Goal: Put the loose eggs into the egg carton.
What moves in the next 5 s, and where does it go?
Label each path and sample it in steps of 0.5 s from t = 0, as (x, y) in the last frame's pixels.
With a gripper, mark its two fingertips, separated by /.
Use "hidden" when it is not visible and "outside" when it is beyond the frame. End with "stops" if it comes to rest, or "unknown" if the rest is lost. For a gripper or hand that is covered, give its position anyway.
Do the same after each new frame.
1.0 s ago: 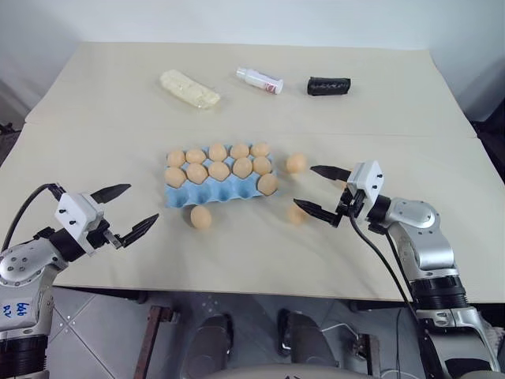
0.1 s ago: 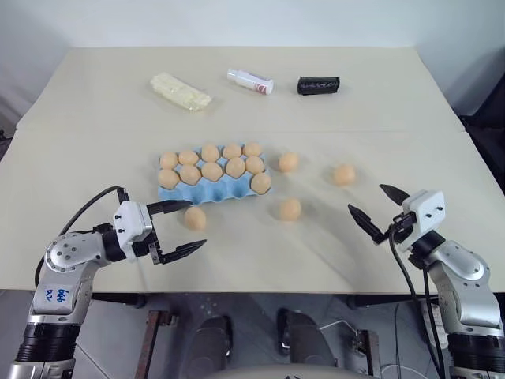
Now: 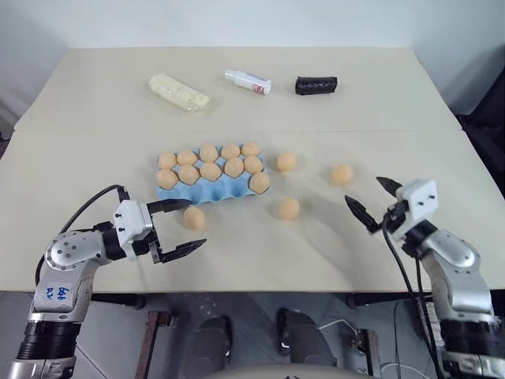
brown egg: (342, 174) (346, 172) (279, 156) (233, 187) (245, 187) (235, 186) (235, 187) hidden (226, 187) stops
brown egg: (289, 208) (291, 209) (283, 208) (285, 212) (298, 213) (288, 208) (288, 210) (227, 180) (209, 189) (205, 191) (204, 190)
brown egg: (286, 162) (289, 162) hidden (284, 160) (295, 163) (284, 161) (284, 162) hidden (276, 160) stops
brown egg: (194, 218) (196, 218) (188, 220) (189, 221) (200, 219) (193, 219) (192, 221) (186, 223) stops
left gripper: (192, 202)/(207, 239) (185, 205)/(202, 241) (145, 196)/(171, 226) (130, 204)/(160, 230) (162, 201)/(185, 232) (182, 194)/(200, 226) (164, 205)/(185, 235) (124, 215)/(153, 239) (125, 213)/(156, 238) (158, 200)/(184, 228) (171, 196)/(194, 225)
right gripper: (376, 177)/(345, 195) (351, 163)/(328, 172) (279, 145)/(260, 160) (236, 161)/(218, 191) (338, 187)/(316, 216) (336, 194)/(316, 223) (286, 197)/(274, 221) (226, 165)/(212, 193) (211, 166)/(196, 198) (309, 179)/(286, 205) (330, 158)/(305, 180)

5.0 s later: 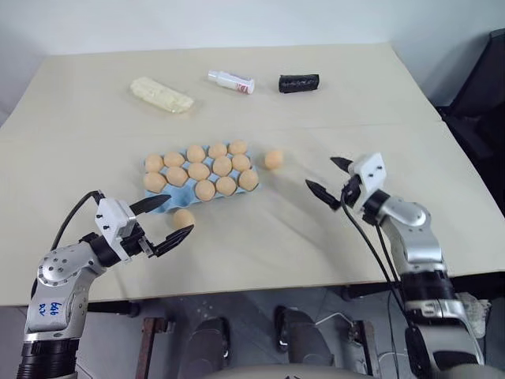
brown egg: (204, 190) (205, 191) (197, 193) (196, 193) (193, 194) (198, 193) (201, 193) stops
brown egg: (274, 159) (275, 159) (271, 156) (194, 161) (171, 193) (175, 199) (178, 198) stops
brown egg: (183, 220) (184, 221) (177, 224) (176, 225) (174, 226) (178, 224) (178, 223) (173, 222) (161, 216) (154, 188) (156, 204)
left gripper: (171, 196)/(194, 225) (165, 205)/(190, 233) (163, 202)/(189, 231) (106, 216)/(140, 234) (92, 220)/(129, 236) (113, 221)/(148, 238) (142, 224)/(172, 240) (152, 221)/(179, 229) (151, 211)/(178, 214) (144, 182)/(169, 190) (121, 197)/(151, 219)
right gripper: (330, 158)/(305, 180) (277, 141)/(256, 158) (270, 146)/(256, 157) (191, 148)/(181, 166) (166, 169)/(154, 202) (211, 177)/(201, 216) (277, 192)/(269, 231) (276, 190)/(267, 228) (273, 189)/(264, 227) (271, 184)/(260, 222) (276, 188)/(265, 227)

